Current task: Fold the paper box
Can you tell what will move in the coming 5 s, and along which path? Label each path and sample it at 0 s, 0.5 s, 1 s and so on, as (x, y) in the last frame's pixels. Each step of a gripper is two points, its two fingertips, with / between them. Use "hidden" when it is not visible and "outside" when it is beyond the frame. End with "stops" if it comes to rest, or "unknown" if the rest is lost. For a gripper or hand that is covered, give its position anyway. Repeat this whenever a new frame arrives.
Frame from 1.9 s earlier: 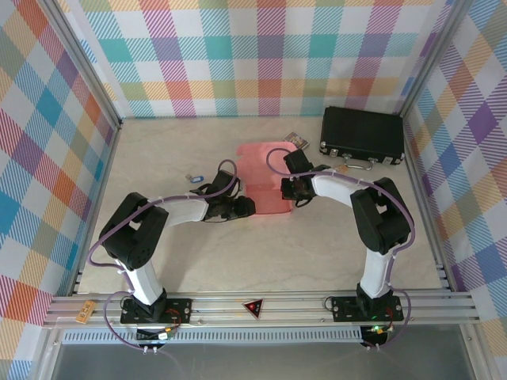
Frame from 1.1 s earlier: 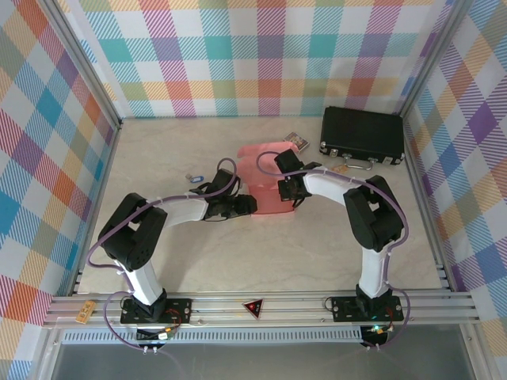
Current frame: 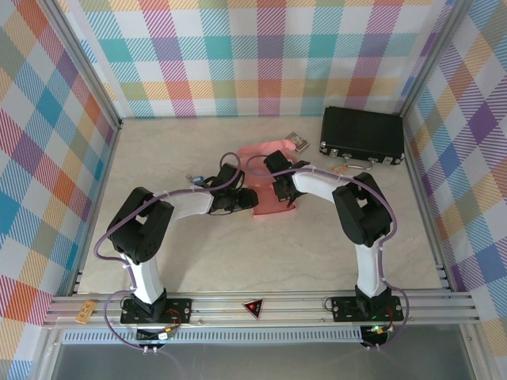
robot's left gripper: (246, 204)/(255, 201) (247, 204)/(256, 202) (247, 204)/(256, 202) (247, 204)/(256, 202) (247, 204)/(256, 202) (247, 204)/(256, 202) (247, 202)/(257, 200) (239, 198)/(251, 196) (197, 190)/(210, 188) (179, 186)/(187, 183) (183, 181)/(191, 179)
robot's right gripper: (291, 192)/(293, 191) (288, 196)/(296, 194) (287, 193)/(296, 192) (292, 204)/(297, 203) (293, 208)/(297, 207) (291, 209)/(299, 207) (284, 205)/(294, 203) (278, 203)/(290, 202) (285, 193)/(298, 192) (286, 196)/(300, 196) (286, 197)/(299, 196)

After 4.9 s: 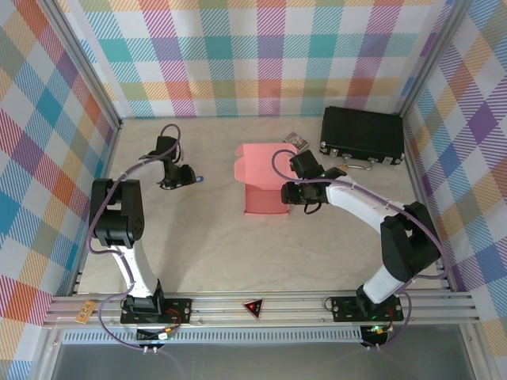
blue USB drive: (195, 178) (195, 178) (193, 177) (190, 174) (200, 175) hidden (265, 199) hidden (269, 196) stops
robot's left gripper: (183, 182)/(191, 180) (184, 181)/(191, 179) (187, 182)/(189, 181) (185, 179)/(185, 179) (209, 173)/(209, 173) (253, 189)/(253, 189) (266, 197)/(268, 197) (256, 188)/(268, 190) (224, 156)/(238, 159) (230, 161)/(242, 164) (235, 165)/(242, 168)
robot's right gripper: (286, 197)/(299, 196) (286, 197)/(299, 197) (286, 198)/(299, 197) (286, 199)/(299, 199) (295, 202)/(308, 202) (311, 201)/(324, 203) (311, 201)/(324, 203) (308, 194)/(320, 196) (301, 165)/(314, 163) (296, 168)/(305, 163) (292, 164)/(300, 160)

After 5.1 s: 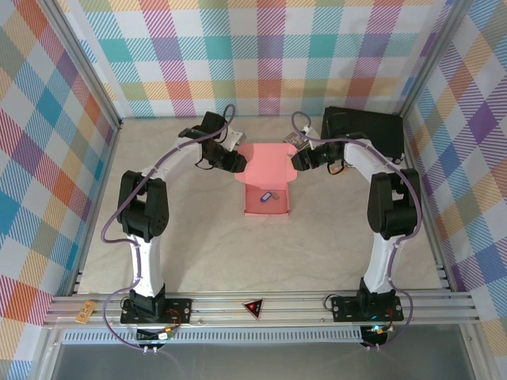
pink paper box: (266, 179) (268, 180) (268, 179) (267, 178) (266, 177) (263, 176) (260, 176) (257, 177) (257, 179) (256, 181) (254, 183)
blue USB drive: (269, 196) (270, 196) (270, 196) (269, 196) (267, 196) (265, 194) (262, 192) (260, 191) (258, 193) (256, 196) (254, 197)
robot's left gripper: (235, 165)/(242, 168) (238, 165)/(242, 166) (239, 164)/(241, 165) (239, 165)/(241, 166) (237, 164)/(240, 164) (238, 162)/(239, 162) (236, 163)/(238, 164) (233, 166)/(236, 166) (232, 169)/(235, 170) (232, 171)/(235, 171) (229, 177)/(233, 177)
robot's right gripper: (292, 164)/(299, 161) (291, 165)/(296, 163) (290, 166)/(295, 164) (294, 164)/(295, 163) (292, 165)/(292, 165) (288, 164)/(289, 163) (284, 165)/(285, 165) (280, 165)/(281, 165) (278, 166)/(279, 166) (278, 171)/(278, 171) (275, 173)/(276, 173)

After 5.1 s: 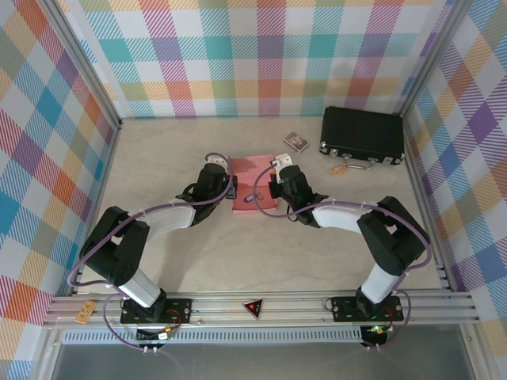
pink paper box: (253, 184) (253, 187) (252, 188) (252, 189) (250, 193) (249, 195) stops
robot's left gripper: (230, 178)/(234, 178) (229, 180)/(232, 180) (229, 180)/(232, 181) (228, 182)/(231, 183) (227, 188)/(230, 188) (227, 195)/(231, 195) (224, 201)/(233, 202) (214, 209)/(230, 212) (205, 203)/(221, 206) (221, 179)/(235, 178) (225, 192)/(237, 192)
robot's right gripper: (274, 174)/(275, 173) (273, 177)/(274, 176) (273, 178)/(273, 178) (271, 180)/(272, 180) (269, 188)/(270, 188) (270, 196)/(270, 196) (270, 200)/(270, 200) (270, 201)/(270, 200) (269, 201)/(270, 201) (269, 201)/(270, 201) (268, 210)/(277, 206)

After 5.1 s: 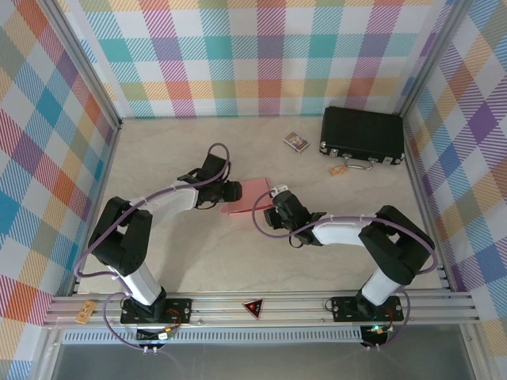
pink paper box: (248, 198) (248, 198) (248, 198) (247, 199) (245, 199) (244, 199) (246, 200) (251, 204) (256, 207) stops
robot's left gripper: (225, 193)/(237, 192) (225, 195)/(237, 194) (225, 195)/(238, 194) (224, 196)/(237, 196) (218, 206)/(233, 205) (212, 185)/(231, 187) (225, 190)/(239, 192) (233, 213)/(245, 213) (225, 209)/(240, 207) (232, 205)/(242, 203) (233, 212)/(243, 210)
robot's right gripper: (268, 211)/(278, 208) (272, 216)/(286, 210) (266, 192)/(278, 189) (263, 196)/(271, 194) (259, 189)/(268, 185) (267, 189)/(281, 186) (269, 212)/(282, 211) (265, 204)/(278, 204) (268, 199)/(281, 199) (266, 204)/(276, 205) (264, 198)/(274, 200)

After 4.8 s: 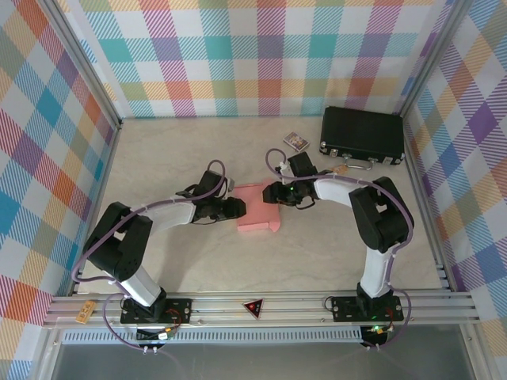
pink paper box: (257, 207) (257, 206) (254, 204) (251, 201) (248, 199) (245, 198) (241, 197) stops
robot's left gripper: (235, 213)/(244, 211) (232, 211)/(241, 209) (235, 206)/(239, 206) (232, 205)/(237, 204) (226, 203)/(232, 201) (224, 206)/(231, 204) (224, 206)/(230, 203) (215, 203)/(222, 201) (221, 186)/(228, 184) (223, 188)/(230, 185) (214, 178)/(224, 176)
robot's right gripper: (263, 200)/(273, 201) (265, 202)/(275, 204) (261, 203)/(269, 205) (259, 202)/(266, 204) (249, 195)/(256, 197) (242, 189)/(248, 190) (239, 181)/(245, 182) (241, 175)/(248, 176) (247, 187)/(255, 188) (241, 194)/(248, 196) (241, 192)/(248, 195)

